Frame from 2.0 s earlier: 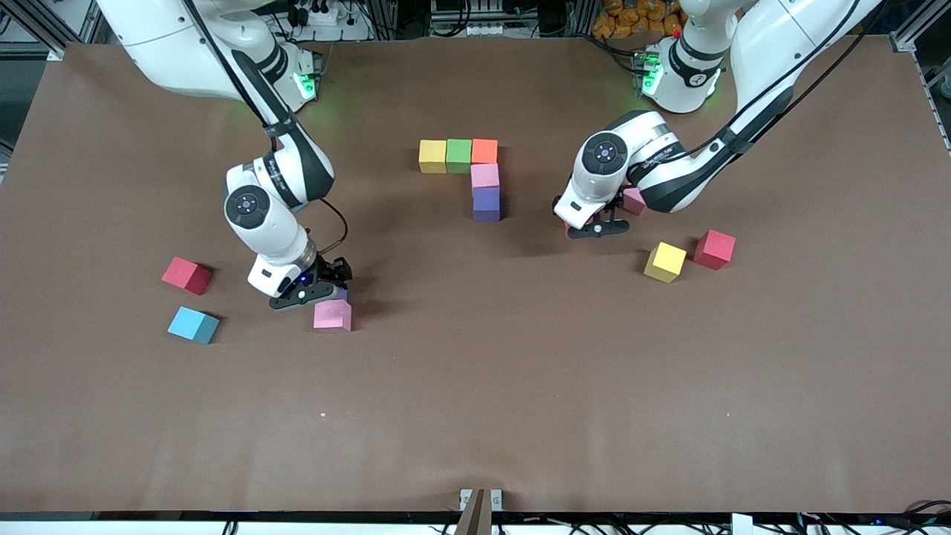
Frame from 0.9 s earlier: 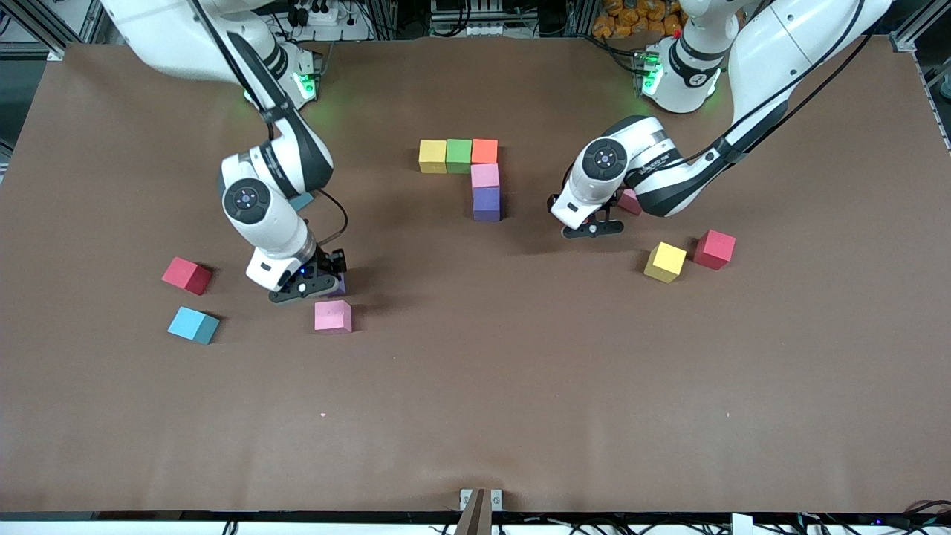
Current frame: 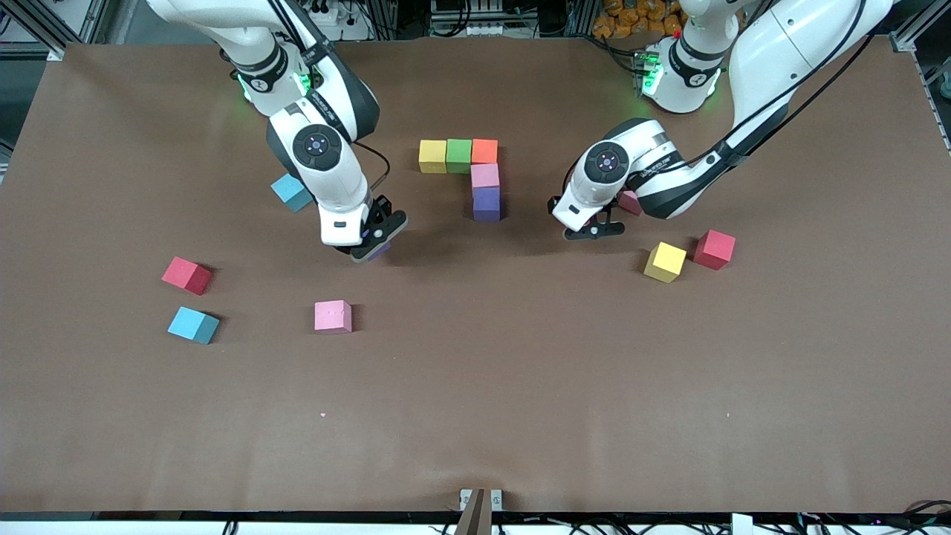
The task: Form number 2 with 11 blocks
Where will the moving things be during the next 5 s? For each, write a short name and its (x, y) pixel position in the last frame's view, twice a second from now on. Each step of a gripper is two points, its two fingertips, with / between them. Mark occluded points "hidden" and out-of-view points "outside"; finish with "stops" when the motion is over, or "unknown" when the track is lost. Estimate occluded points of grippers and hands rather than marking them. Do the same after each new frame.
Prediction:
purple block: (373, 244) (402, 227) (416, 225) (433, 220) (445, 215) (451, 212) (455, 210) (457, 208) stops
orange block: hidden hidden hidden (580, 236) (587, 245) (592, 253) stops
robot's left gripper: (561, 213)/(597, 208) (561, 213)/(597, 208) (566, 213)/(589, 208) (567, 231)/(589, 222) (576, 248)/(595, 234) (585, 257)/(602, 241) stops
robot's right gripper: (360, 249)/(379, 234) (395, 232)/(407, 212) (415, 231)/(421, 209) (431, 228)/(433, 207) (447, 224)/(448, 203) (455, 218)/(455, 198) (458, 220)/(458, 200) (460, 217)/(460, 198) stops

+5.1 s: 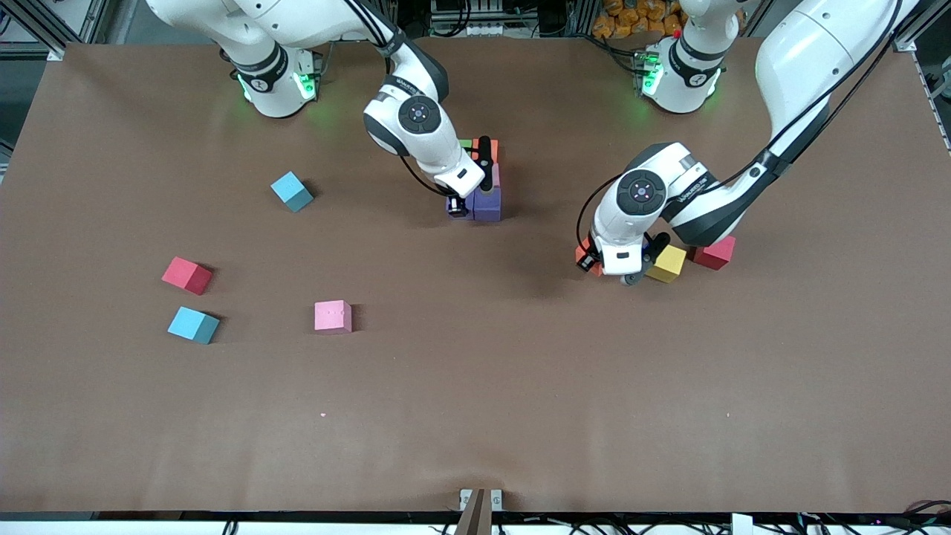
orange block: (594, 257) (594, 257) (594, 257) (588, 256) (537, 236) (470, 197) (431, 190) (419, 191) (421, 197) (427, 200) (429, 198)
robot's left gripper: (587, 264)/(602, 246) (587, 264)/(602, 246) (588, 265)/(602, 246) (585, 267)/(597, 247) (535, 247)/(546, 225) (466, 204)/(473, 182) (429, 201)/(431, 179) (415, 201)/(417, 179) (420, 213)/(420, 191) (425, 211)/(426, 189) (426, 208)/(427, 186)
robot's right gripper: (464, 212)/(463, 192) (463, 216)/(463, 187) (464, 218)/(464, 184) (455, 206)/(457, 170) (379, 242)/(393, 203) (246, 292)/(273, 255) (192, 305)/(223, 271) (181, 315)/(208, 281) (185, 331)/(208, 295) (173, 339)/(196, 303) (178, 349)/(200, 313)

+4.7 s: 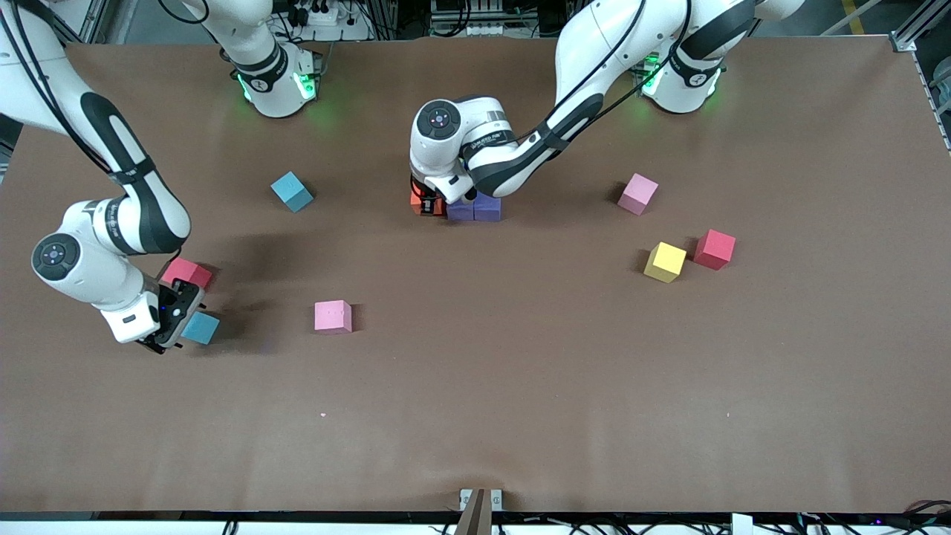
light blue block: (196, 327) (197, 327) (197, 329) (195, 330) (196, 329) (199, 328) (223, 313) (264, 292) (304, 279) (345, 266) (386, 248)
robot's left gripper: (425, 209)/(426, 188) (428, 207)/(429, 186) (432, 209)/(433, 187) (431, 209)/(432, 188) (431, 209)/(433, 188) (433, 213)/(435, 187) (430, 212)/(432, 179) (437, 208)/(440, 172) (513, 261)/(513, 222) (623, 292)/(615, 252) (675, 292)/(657, 254)
robot's right gripper: (177, 344)/(199, 308) (179, 350)/(201, 314) (182, 348)/(201, 316) (182, 347)/(199, 320) (190, 342)/(203, 320) (182, 348)/(195, 325) (218, 325)/(231, 301) (248, 309)/(262, 286) (286, 292)/(303, 269) (331, 273)/(352, 255) (373, 246)/(397, 237)

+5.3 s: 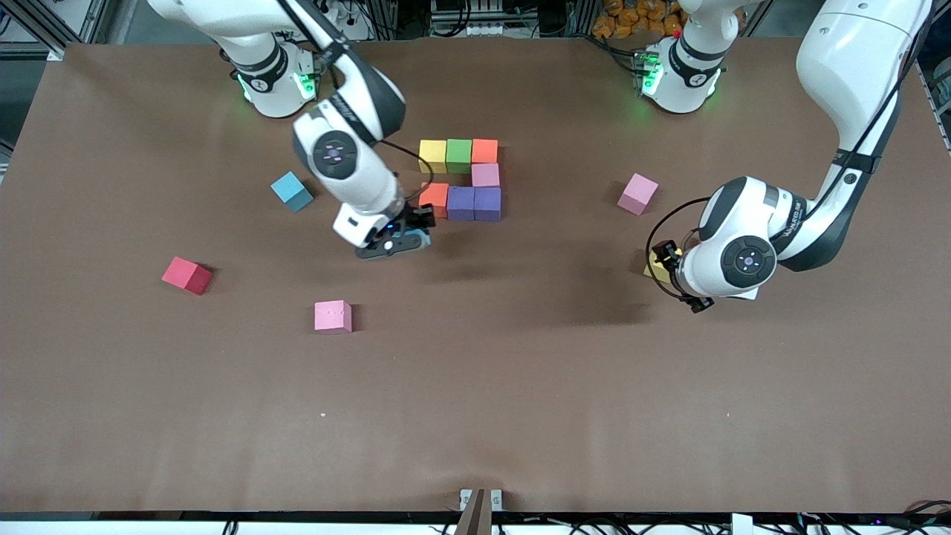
light blue block: (412, 238) (420, 235) (429, 233) (432, 232) (432, 229) (432, 227) stops
robot's left gripper: (683, 296)/(660, 262) (678, 290)/(651, 260) (689, 282)/(661, 255) (689, 277)/(660, 251) (690, 279)/(660, 252) (694, 295)/(668, 262) (703, 307)/(696, 266) (716, 308)/(725, 268) (706, 303)/(733, 271) (689, 291)/(729, 279) (677, 268)/(718, 272)
robot's right gripper: (399, 237)/(423, 231) (415, 236)/(438, 236) (419, 239)/(442, 239) (421, 239)/(443, 239) (420, 236)/(442, 236) (419, 232)/(441, 232) (421, 230)/(444, 230) (423, 228)/(445, 228) (422, 226)/(444, 226) (419, 226)/(447, 226) (413, 227)/(450, 227)

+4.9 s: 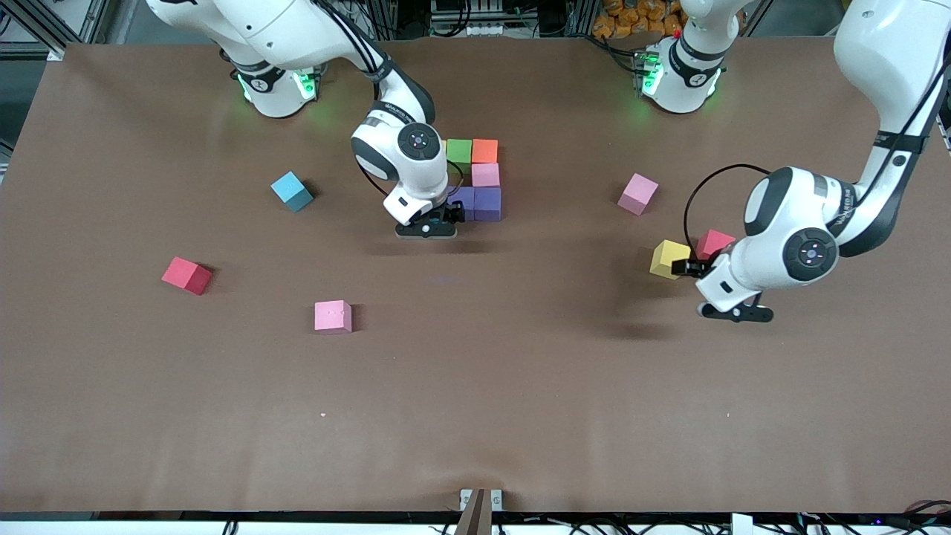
yellow block: (670, 260) (670, 260) (670, 260) (669, 260) (668, 261) (667, 262) (668, 262) (670, 263) (675, 274) (680, 285) (681, 294)
robot's left gripper: (680, 273)/(722, 275) (668, 260)/(708, 270) (649, 255)/(687, 266) (654, 257)/(692, 268) (658, 258)/(697, 269) (654, 254)/(692, 265) (652, 253)/(686, 263) (659, 255)/(683, 260) (673, 281)/(698, 279) (682, 294)/(704, 284) (666, 298)/(684, 283)
robot's right gripper: (414, 226)/(450, 226) (404, 235)/(442, 237) (364, 267)/(405, 269) (305, 303)/(347, 294) (306, 318)/(345, 304) (303, 330)/(341, 315) (308, 334)/(340, 321) (318, 331)/(342, 322) (366, 302)/(392, 294) (406, 275)/(432, 269) (421, 263)/(446, 258)

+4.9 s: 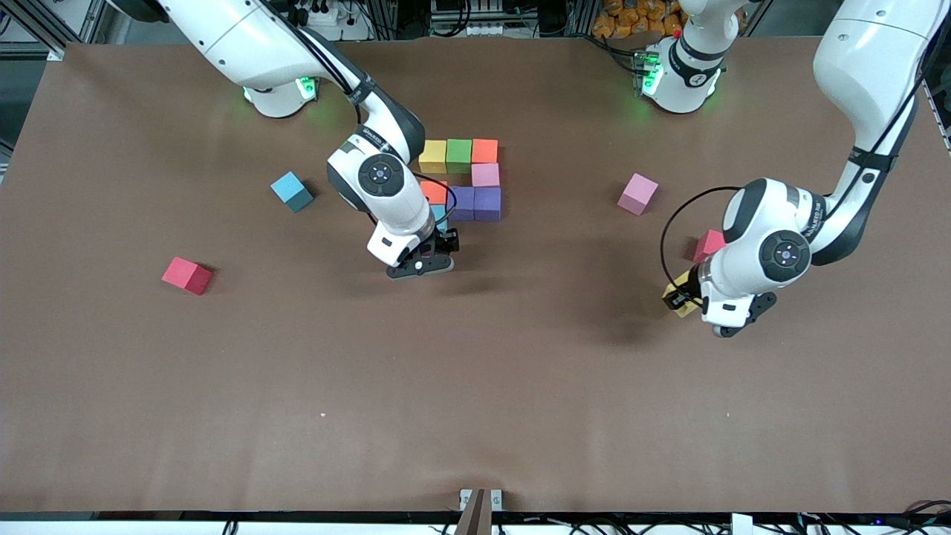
yellow block: (684, 294) (669, 293) (654, 291) (640, 290) (634, 288) (628, 286) (623, 285) (603, 276) (563, 263) (528, 259) (493, 255)
robot's left gripper: (672, 298)/(690, 284) (654, 298)/(670, 281) (644, 299)/(659, 282) (628, 297)/(642, 279) (614, 293)/(628, 275) (615, 295)/(628, 276) (612, 294)/(625, 275) (593, 286)/(606, 267) (551, 266)/(562, 246) (513, 270)/(518, 247) (484, 270)/(482, 247)
robot's right gripper: (422, 262)/(447, 257) (424, 263)/(449, 259) (426, 259)/(450, 255) (424, 259)/(449, 255) (423, 259)/(447, 255) (422, 259)/(446, 255) (414, 259)/(451, 253) (408, 266)/(447, 260) (366, 286)/(409, 281) (284, 284)/(332, 274) (178, 248)/(233, 241)

